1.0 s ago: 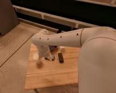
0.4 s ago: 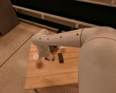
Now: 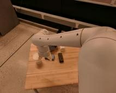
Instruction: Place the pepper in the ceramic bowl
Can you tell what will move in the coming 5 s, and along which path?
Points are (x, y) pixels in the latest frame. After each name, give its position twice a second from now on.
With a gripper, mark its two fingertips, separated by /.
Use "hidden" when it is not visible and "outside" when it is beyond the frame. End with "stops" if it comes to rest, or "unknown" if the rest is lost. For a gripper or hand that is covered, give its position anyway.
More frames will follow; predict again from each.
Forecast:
robot's right gripper: (40, 61)/(52, 60) (40, 61)/(52, 60) (41, 59)/(52, 58) (42, 54)/(53, 53) (42, 54)/(53, 53) (47, 50)/(57, 49) (41, 45)/(50, 43) (37, 46)/(46, 43) (36, 48)/(44, 44) (33, 51)/(40, 46) (34, 52)/(41, 47)

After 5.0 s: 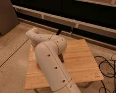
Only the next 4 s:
red chili pepper: hidden hidden (38, 49) (35, 43) (39, 39) (47, 40) (48, 40) (51, 41) (50, 43)
robot's right gripper: (34, 52)/(41, 47) (36, 53)/(41, 50) (38, 50)/(38, 49) (33, 41)/(34, 41) (42, 38)/(42, 38) (47, 38)/(47, 38) (49, 39)/(49, 39) (52, 42)/(52, 42) (48, 44)/(53, 43)

